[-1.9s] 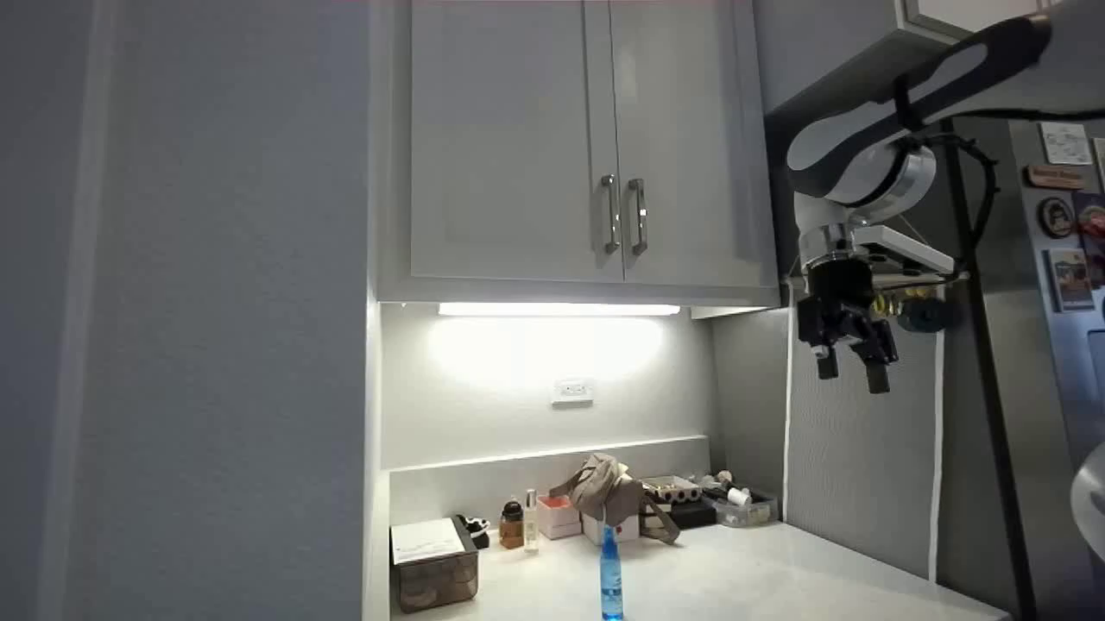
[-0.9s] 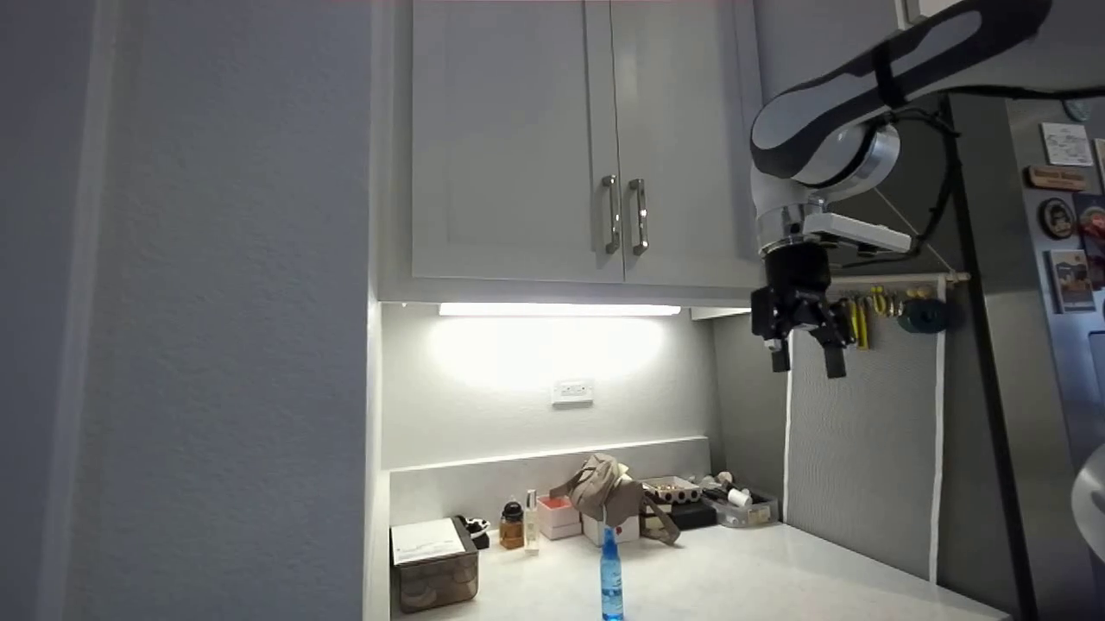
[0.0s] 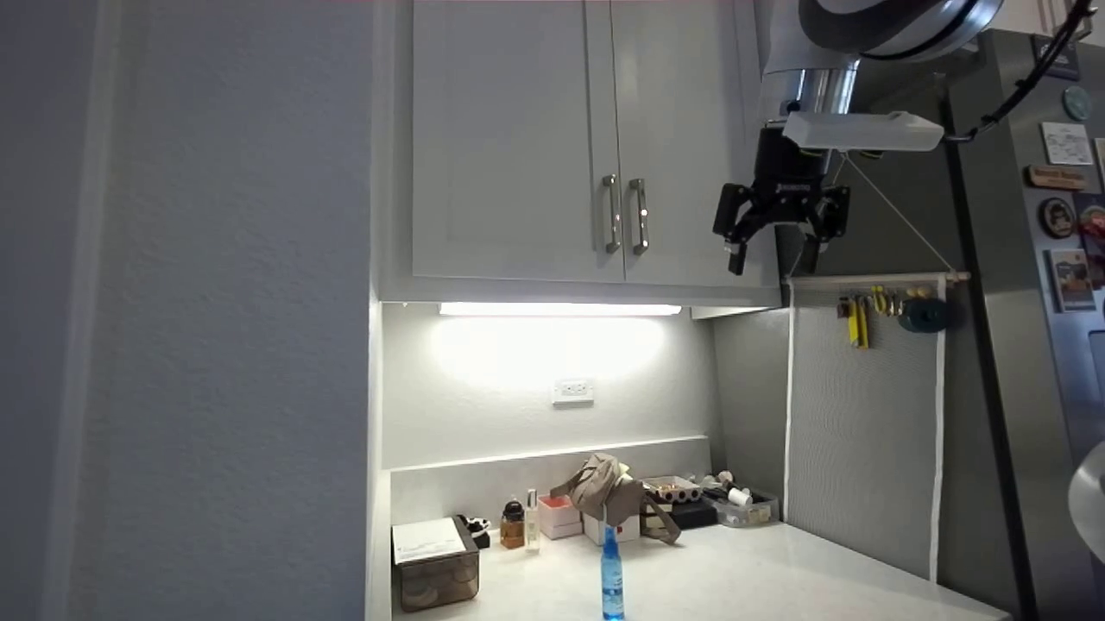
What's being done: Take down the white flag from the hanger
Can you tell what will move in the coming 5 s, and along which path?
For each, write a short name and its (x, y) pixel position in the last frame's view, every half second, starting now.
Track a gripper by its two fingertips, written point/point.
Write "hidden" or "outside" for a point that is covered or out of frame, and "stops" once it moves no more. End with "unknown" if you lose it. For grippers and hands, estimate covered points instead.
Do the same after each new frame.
gripper: (799, 271)/(735, 272) (818, 220)/(751, 219) (856, 186)/(787, 189) (927, 141)/(855, 154) (949, 125)/(879, 143) (934, 141)/(868, 156) (927, 156)/(863, 172) (926, 155)/(863, 170) (918, 146)/(858, 163) (908, 149)/(851, 168) (883, 165)/(832, 186)

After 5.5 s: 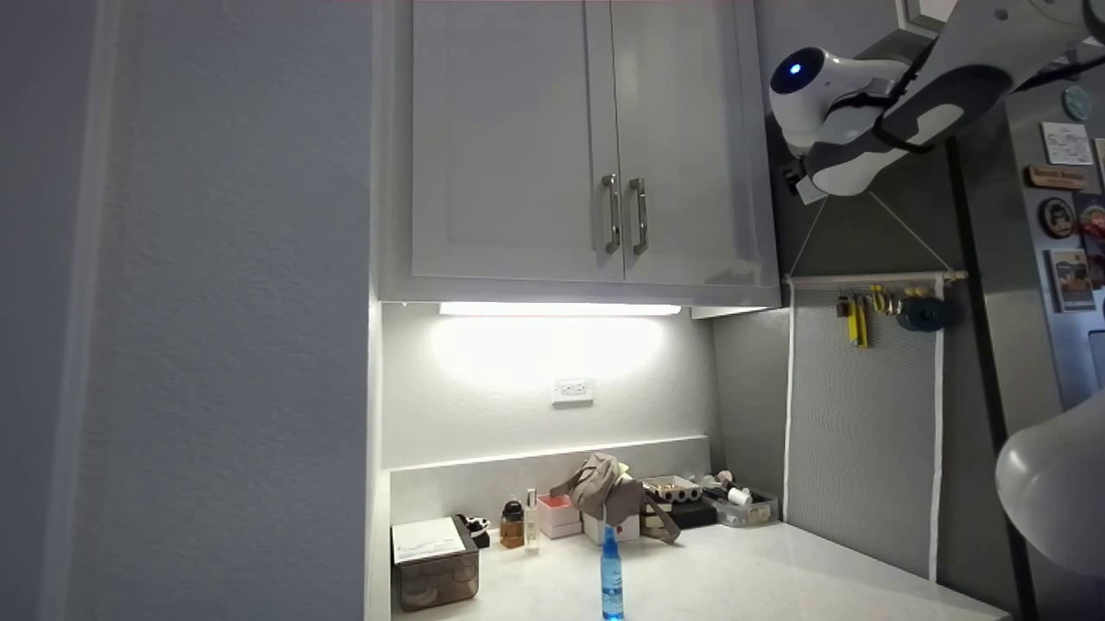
white mesh flag with wooden rod: (865, 419) (855, 418) (860, 419) (867, 419) (875, 417) (876, 416) (877, 439) (865, 468) (852, 463) (846, 446) (796, 442)
gripper: (853, 173)/(811, 193) (845, 172)/(830, 179) (855, 171)/(854, 172) (848, 163)/(847, 163) (843, 150)/(841, 150) (839, 142)/(838, 142) (800, 166)/(799, 166) (770, 180)/(769, 180) (763, 186)/(762, 186) (766, 177)/(765, 177) (743, 157)/(742, 157)

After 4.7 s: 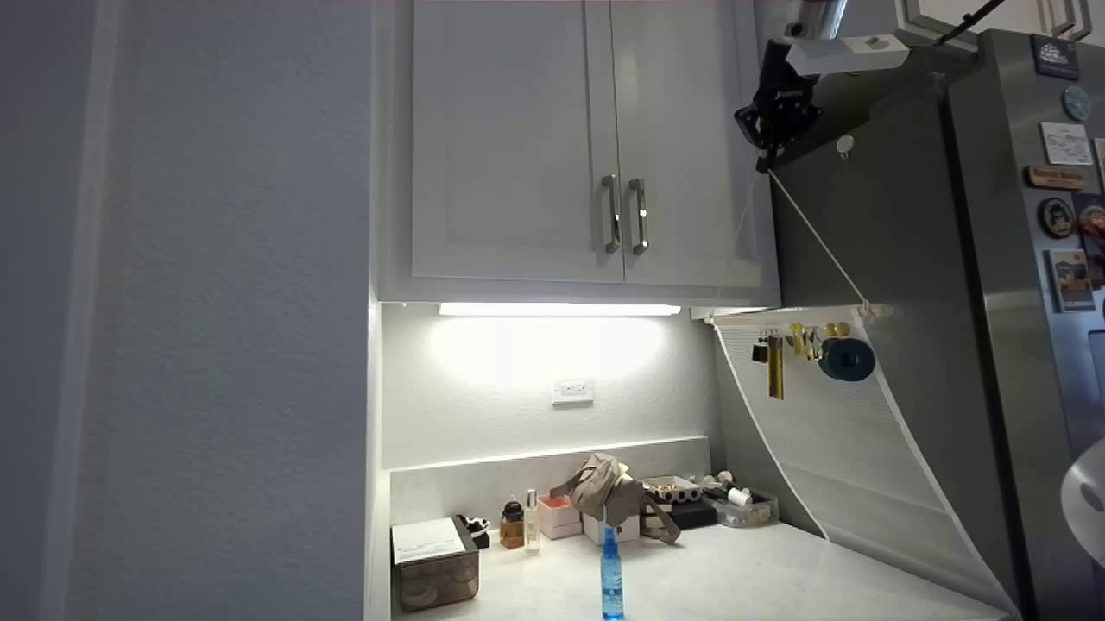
white mesh flag with wooden rod: (844, 442) (772, 443) (701, 444) (645, 444) (624, 440) (621, 442) (654, 453) (685, 469) (711, 501) (734, 519) (758, 536)
blue spray bottle: (611, 576) (611, 576) (611, 576) (603, 580) (578, 592) (561, 601) stops
gripper: (761, 171)/(760, 171) (729, 152)/(728, 152) (671, 143)/(670, 143) (636, 126)/(635, 126) (621, 109)/(620, 109) (597, 121)/(596, 121) (633, 145)/(632, 145) (681, 172)/(681, 171) (720, 211)/(720, 211) (748, 245)/(747, 245) (776, 273)/(775, 273)

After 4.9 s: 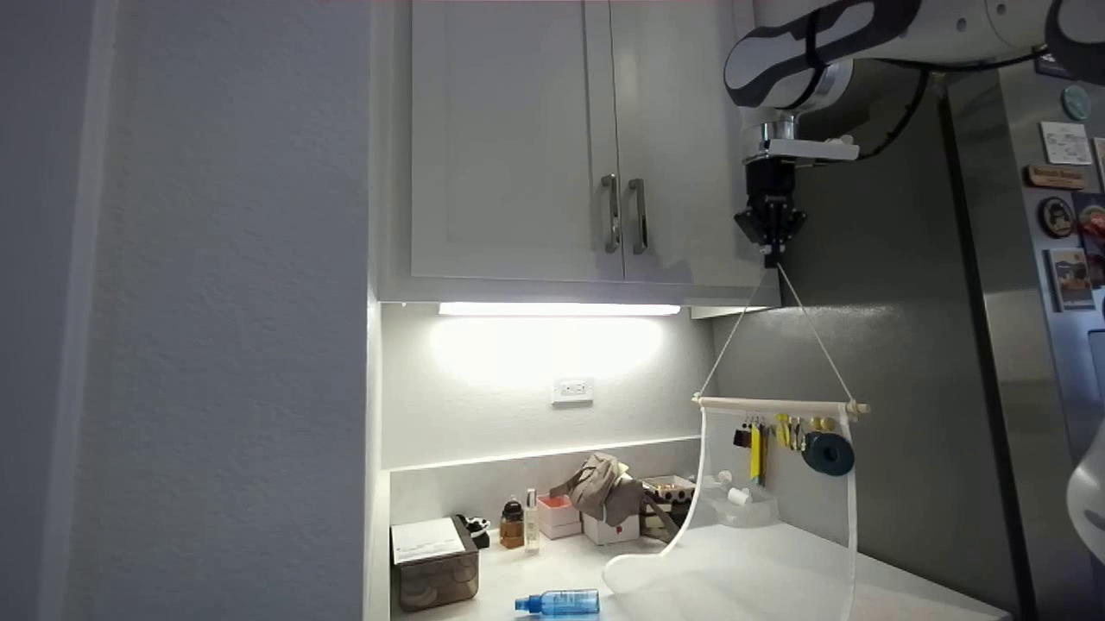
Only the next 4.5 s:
white mesh flag with wooden rod: (756, 535) (766, 546) (776, 557) (786, 568) (791, 574) (792, 578) stops
gripper: (771, 269)/(770, 269) (797, 297)/(797, 297) (802, 326)/(802, 326) (818, 359)/(817, 359) (836, 385)/(835, 385) (846, 405)/(845, 405) (844, 422)/(843, 423) (847, 415)/(825, 423) (846, 397)/(810, 411) (840, 390)/(801, 399)

